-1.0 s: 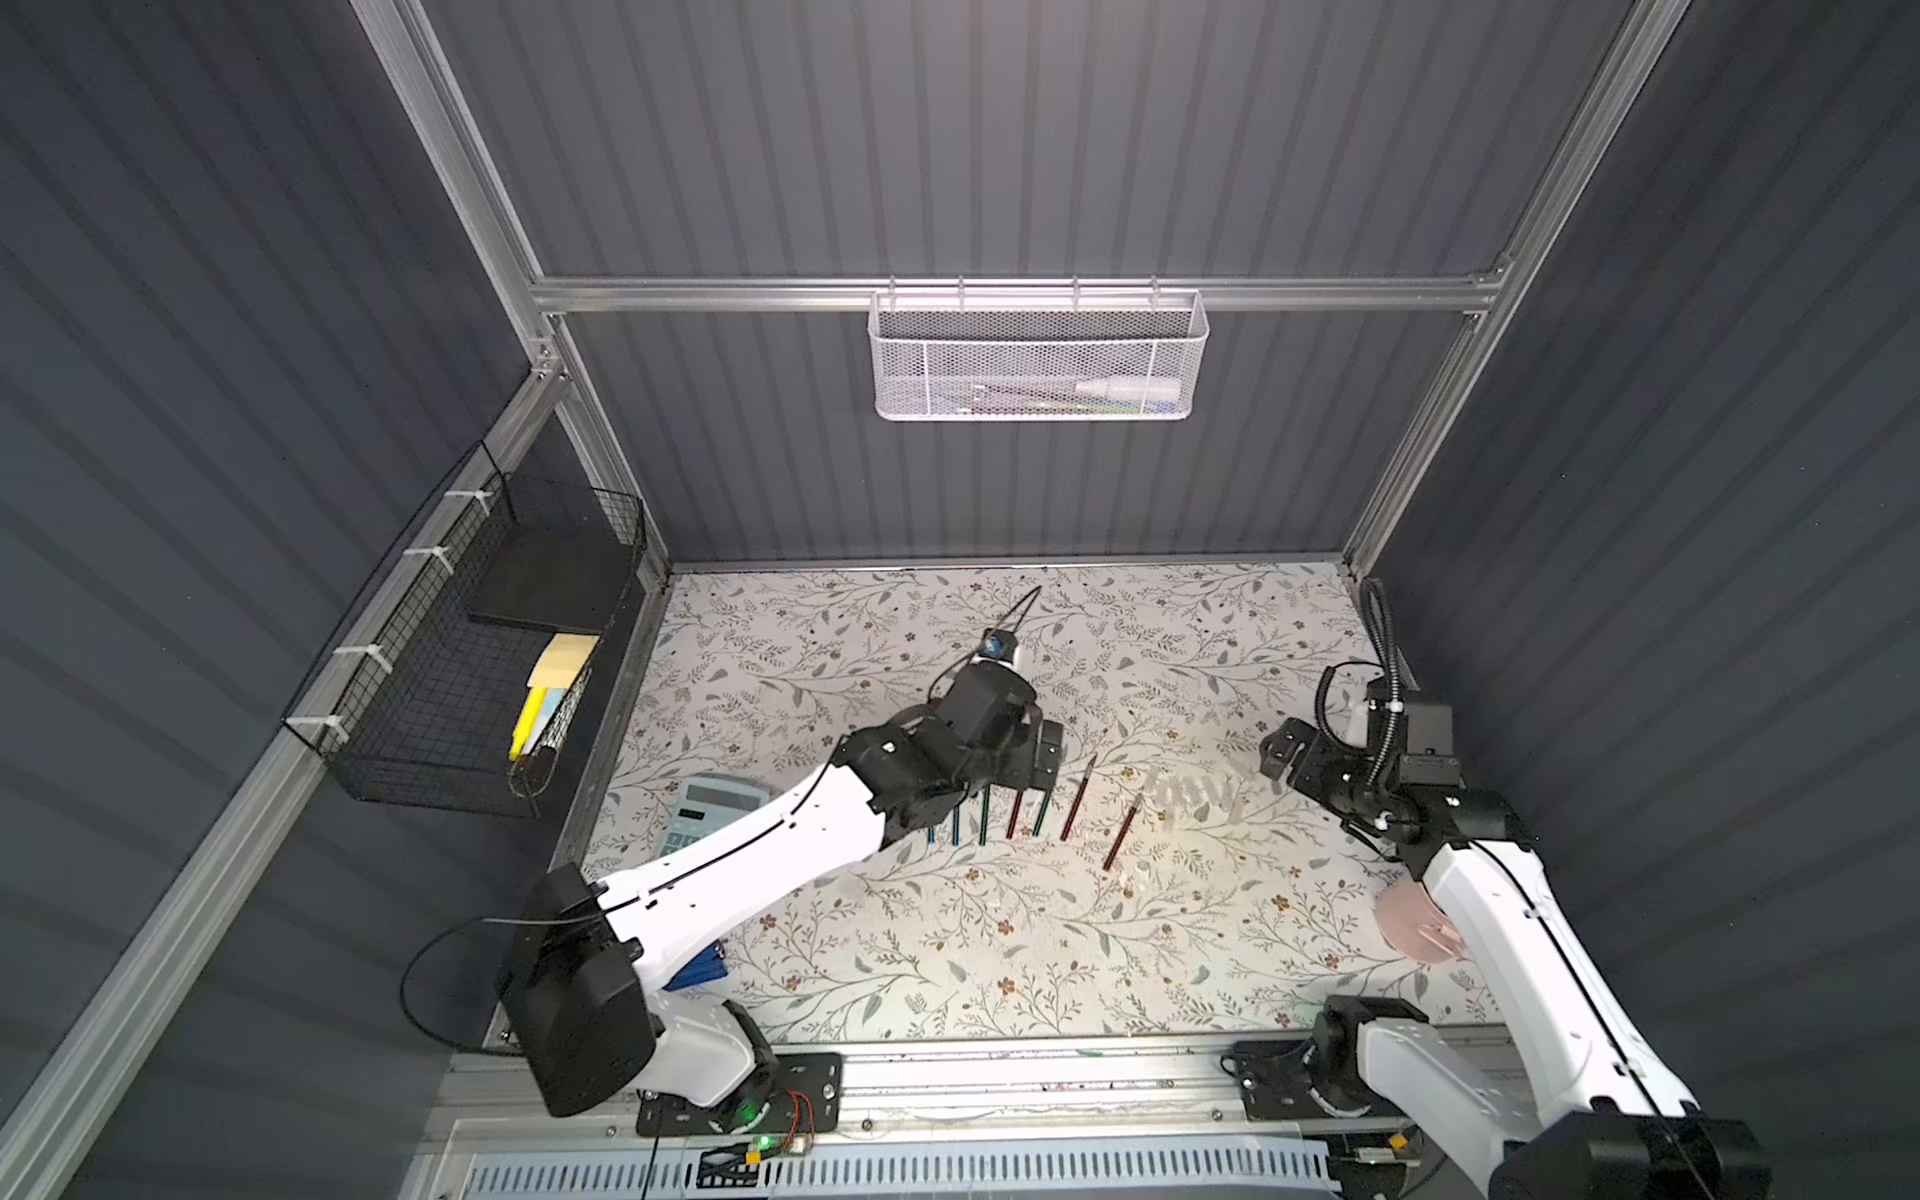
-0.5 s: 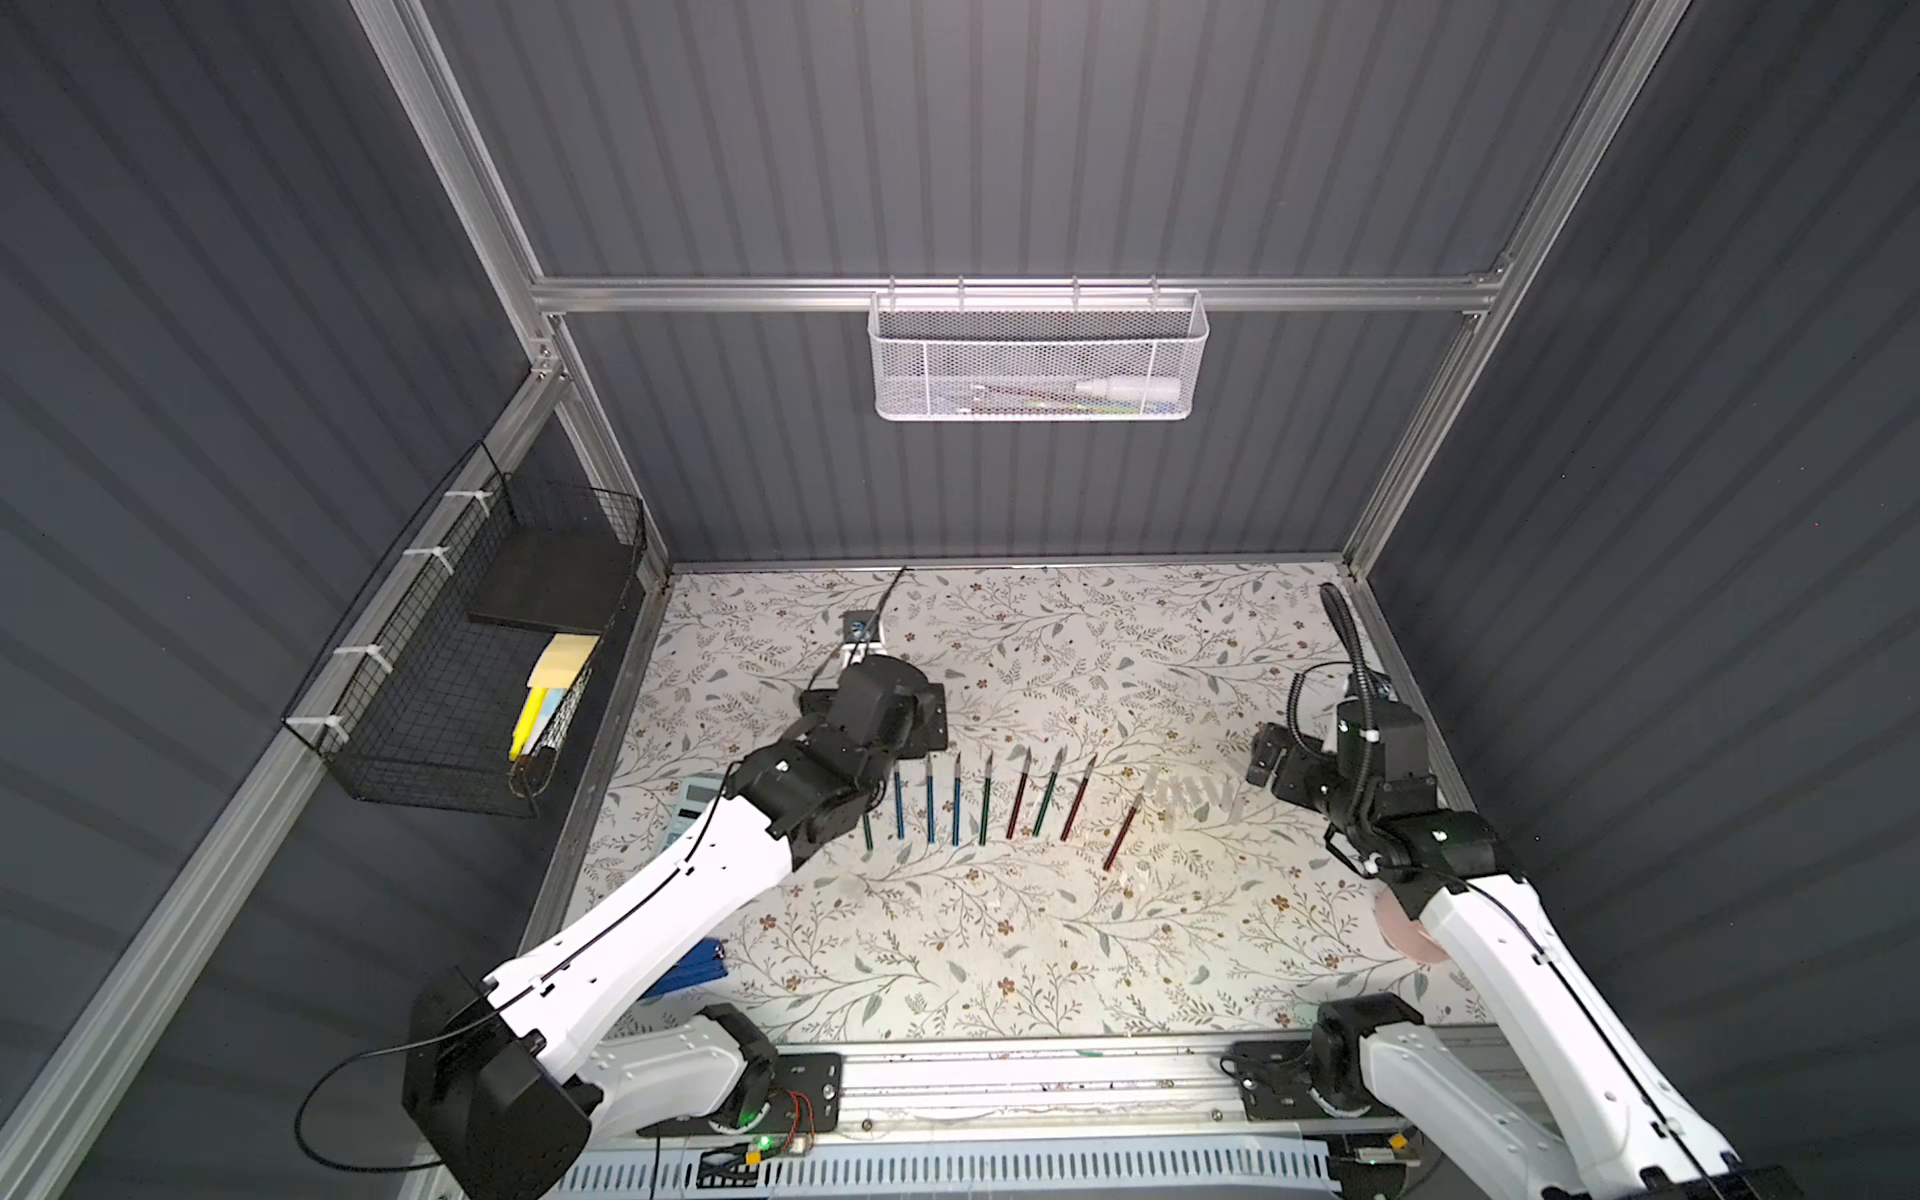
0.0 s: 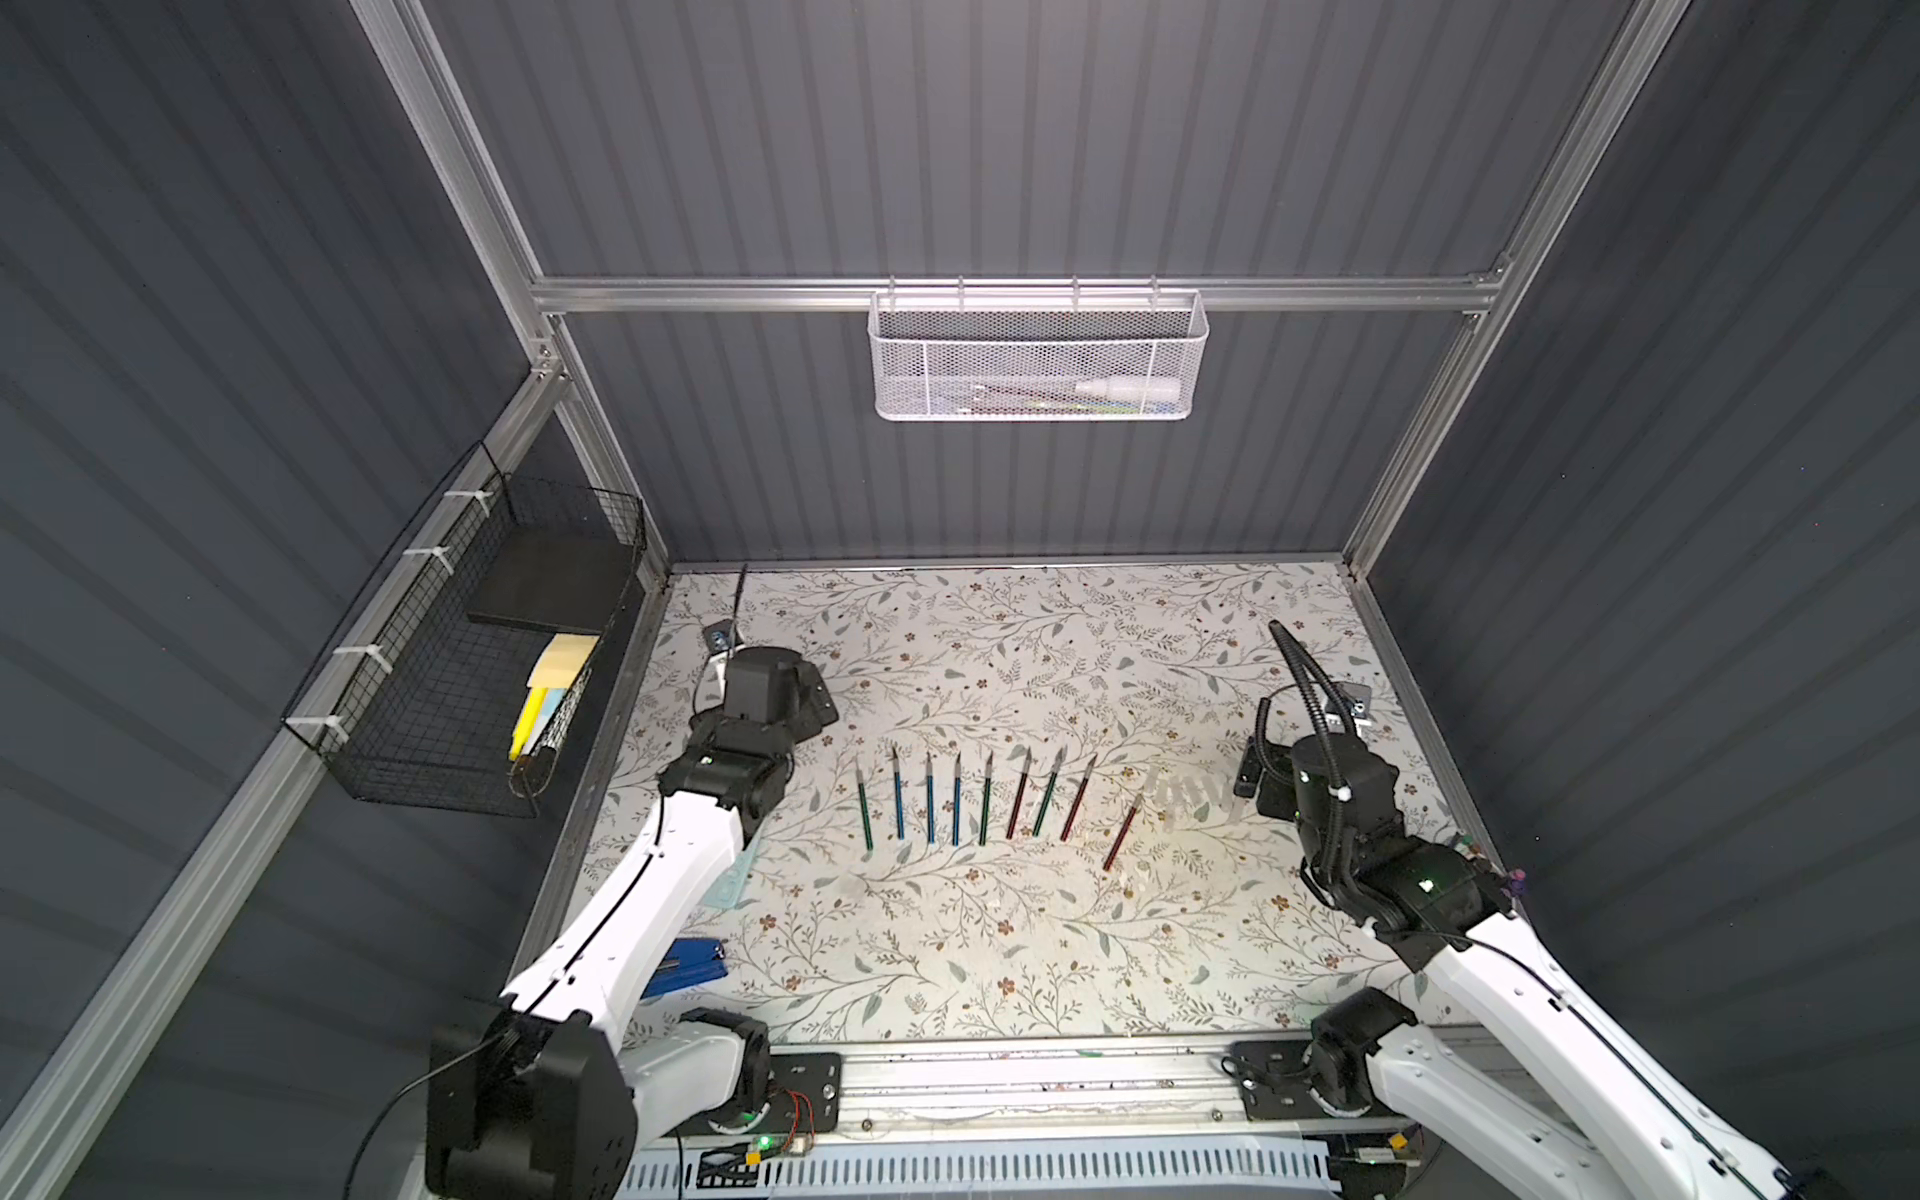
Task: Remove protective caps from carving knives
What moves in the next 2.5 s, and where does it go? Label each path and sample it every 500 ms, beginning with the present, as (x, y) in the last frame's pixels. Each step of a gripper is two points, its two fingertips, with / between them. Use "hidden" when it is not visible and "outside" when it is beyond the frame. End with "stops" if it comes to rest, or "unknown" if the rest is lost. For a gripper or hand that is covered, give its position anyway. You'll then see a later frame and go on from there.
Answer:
left gripper: (738, 741)/(819, 717) (723, 744)/(801, 714) (702, 755)/(780, 727) (697, 777)/(775, 750) (713, 787)/(790, 766) (726, 778)/(801, 765)

